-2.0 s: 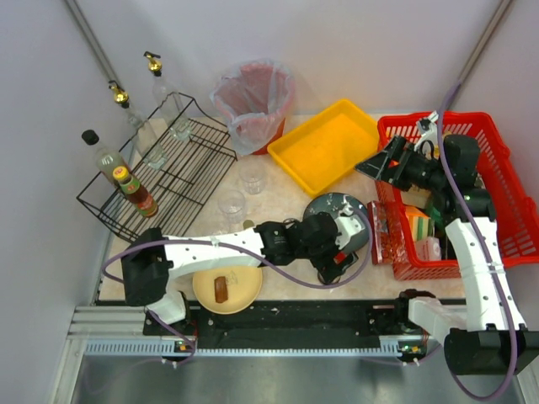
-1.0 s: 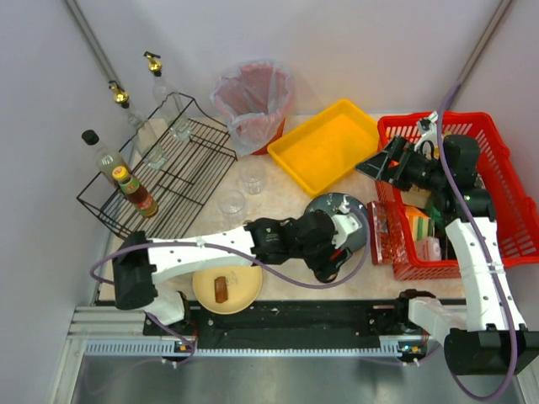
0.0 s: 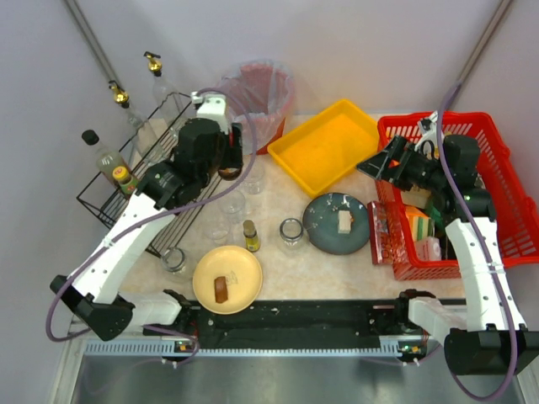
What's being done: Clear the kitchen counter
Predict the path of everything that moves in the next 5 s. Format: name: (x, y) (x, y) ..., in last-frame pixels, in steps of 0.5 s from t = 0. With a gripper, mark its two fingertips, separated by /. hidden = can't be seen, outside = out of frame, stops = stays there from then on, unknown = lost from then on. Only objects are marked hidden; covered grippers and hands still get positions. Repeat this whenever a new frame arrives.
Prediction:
red-lidded sauce jar: (231, 156) (188, 156) (163, 158) (167, 160) stops
small yellow bottle: (251, 236) (251, 236) (251, 236) (251, 236) (251, 236) (251, 236) (251, 236) (251, 236) (252, 236) (255, 226) (246, 188)
robot's left gripper: (212, 145)/(238, 147) (153, 145)/(178, 138) (151, 153)/(174, 145) (154, 157)/(177, 149) (149, 154)/(178, 144) (157, 132)/(189, 125) (225, 172)/(250, 179) (239, 215)/(260, 223) (245, 224)/(258, 230) (250, 227)/(254, 228) (239, 168)/(247, 170)

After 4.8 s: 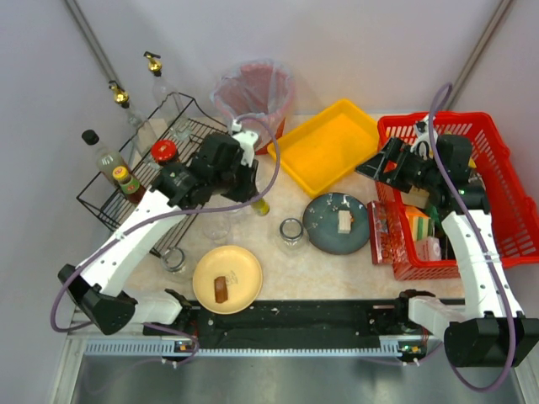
small yellow bottle: (256, 200) (226, 163) (199, 131) (198, 135) (195, 137) (195, 139) (196, 135) (197, 131) stops
robot's left gripper: (247, 190)/(254, 193) (209, 134)/(218, 135) (190, 121)/(198, 121) (189, 123)/(197, 123) (185, 124)/(193, 124) (185, 126)/(193, 126) (185, 122)/(197, 121) (179, 123)/(204, 122) (175, 111)/(206, 111) (209, 140)/(238, 147) (207, 189)/(235, 194)
robot's right gripper: (357, 168)/(377, 177) (357, 168)/(378, 177) (358, 167)/(378, 176) (358, 166)/(379, 176) (358, 164)/(379, 174) (358, 163)/(379, 174) (358, 164)/(379, 174) (359, 164)/(380, 175) (359, 165)/(381, 174) (330, 178)/(353, 177) (302, 203)/(327, 193)

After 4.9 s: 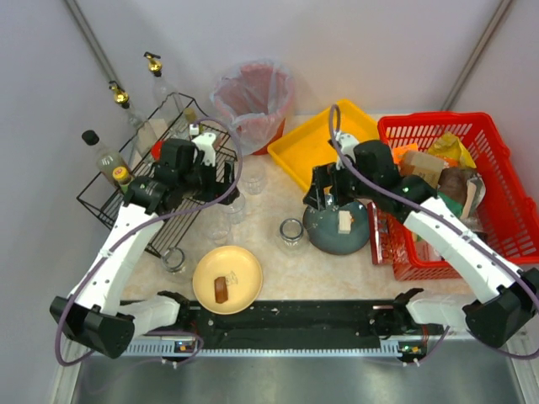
dark teal plate: (336, 223) (336, 223) (336, 223) (336, 223) (336, 223) (336, 223) (338, 223) (331, 215) (317, 196) (311, 156) (306, 132)
white food block: (344, 221) (344, 221) (344, 221) (344, 221) (344, 221) (344, 221) (346, 222) (338, 215) (324, 195) (320, 154) (315, 128)
robot's left gripper: (210, 187)/(237, 193) (202, 202)/(229, 204) (234, 209)/(258, 213) (281, 203)/(301, 204) (298, 216)/(314, 217) (305, 220)/(314, 219) (311, 216)/(311, 216) (303, 209)/(303, 209) (291, 191)/(291, 191) (280, 149)/(280, 149) (269, 131)/(269, 131)
robot's right gripper: (304, 200)/(329, 191) (293, 220)/(317, 207) (305, 202)/(334, 195) (323, 193)/(354, 190) (329, 194)/(361, 192) (331, 194)/(363, 191) (334, 195)/(366, 193) (334, 196)/(366, 193) (331, 197)/(363, 194) (329, 178)/(362, 178) (324, 152)/(348, 162)

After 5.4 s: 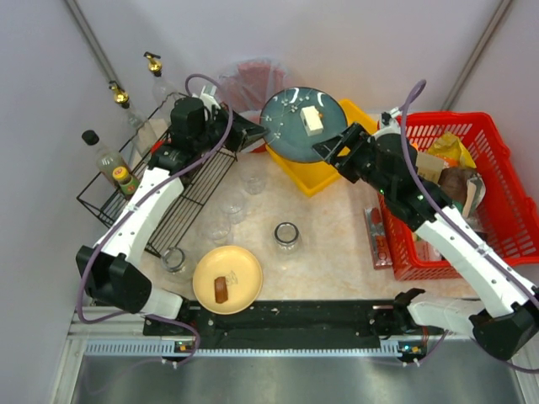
dark teal plate: (303, 125) (295, 123) (286, 119) (286, 110) (272, 83) (275, 70) (267, 77) (280, 68) (320, 71) (337, 110) (331, 125)
white food block: (312, 120) (302, 118) (292, 113) (291, 105) (276, 77) (273, 72) (252, 109) hidden hidden hidden hidden
red grocery basket: (455, 194) (455, 194) (455, 194) (455, 194) (455, 190) (455, 188) (456, 183) stops
robot's left gripper: (268, 129)/(268, 129) (262, 133)/(262, 133) (255, 137)/(262, 126) (225, 137)/(244, 124) (202, 161)/(225, 153) (203, 184)/(225, 177) (205, 189)/(226, 182) (205, 190)/(226, 183) (206, 191)/(228, 185) (208, 193)/(230, 187) (209, 194)/(231, 188)
robot's right gripper: (314, 146)/(330, 158) (313, 147)/(316, 150) (309, 140)/(309, 140) (307, 126)/(307, 126) (294, 97)/(294, 97) (299, 77)/(299, 78) (285, 89)/(286, 89) (294, 74)/(295, 75) (345, 83)/(346, 84) (352, 121)/(352, 122) (339, 149)/(339, 149)

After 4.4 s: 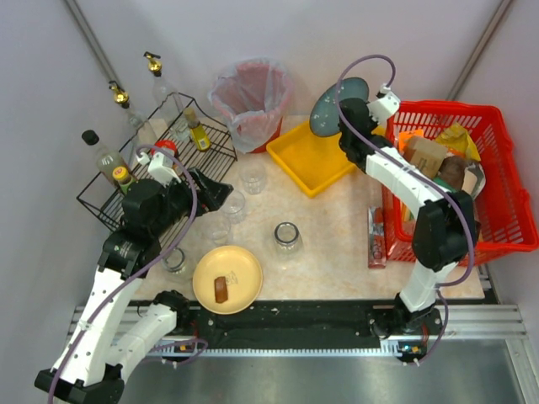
dark teal plate: (339, 107) (332, 122) (326, 137) (319, 152) (322, 153) (324, 153) (328, 149) (337, 142) (342, 139) stops
robot's left gripper: (208, 193)/(230, 187) (209, 194)/(231, 188) (209, 194)/(231, 188) (209, 196)/(231, 190) (209, 197)/(231, 190) (209, 198)/(231, 191) (208, 198)/(230, 192) (207, 200)/(230, 194) (209, 208)/(233, 203) (201, 199)/(227, 196) (157, 171)/(190, 169)
robot's right gripper: (353, 118)/(354, 118) (341, 148)/(341, 149) (332, 150)/(338, 156) (326, 150)/(344, 165) (320, 156)/(327, 158) (297, 171)/(297, 171) (301, 171)/(301, 171) (315, 159)/(317, 160) (306, 155)/(322, 161) (291, 152)/(309, 152) (258, 229)/(272, 217)

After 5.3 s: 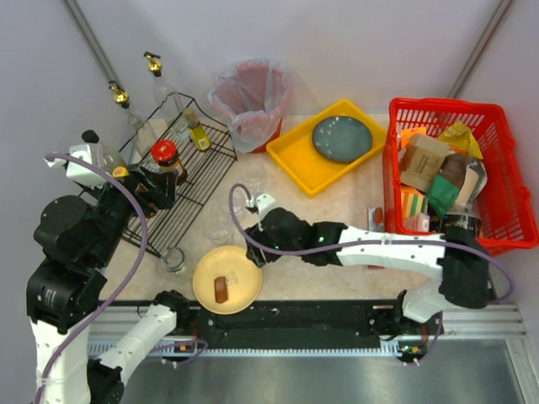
pale yellow plate: (227, 279) (227, 279) (226, 279) (224, 276) (226, 267) (227, 259) (237, 210) (255, 143) (273, 77) (271, 64) (264, 66)
brown sausage piece: (221, 290) (221, 290) (220, 290) (218, 287) (217, 280) (217, 273) (226, 225) (244, 159) (262, 92) (271, 85) (275, 93)
robot's left gripper: (140, 174)/(175, 169) (139, 190)/(174, 188) (145, 197)/(179, 196) (146, 197)/(179, 197) (145, 197)/(179, 196) (145, 194)/(179, 192) (146, 184)/(181, 181) (160, 179)/(191, 175) (167, 186)/(196, 181) (167, 192)/(197, 187) (166, 197)/(196, 191)
robot's right gripper: (248, 254)/(262, 243) (250, 275)/(265, 267) (253, 273)/(259, 270) (253, 266)/(253, 266) (262, 264)/(262, 264) (257, 248)/(258, 248) (269, 199)/(269, 199) (292, 106)/(293, 107) (303, 85)/(303, 85) (305, 65)/(305, 65) (290, 66)/(291, 66)

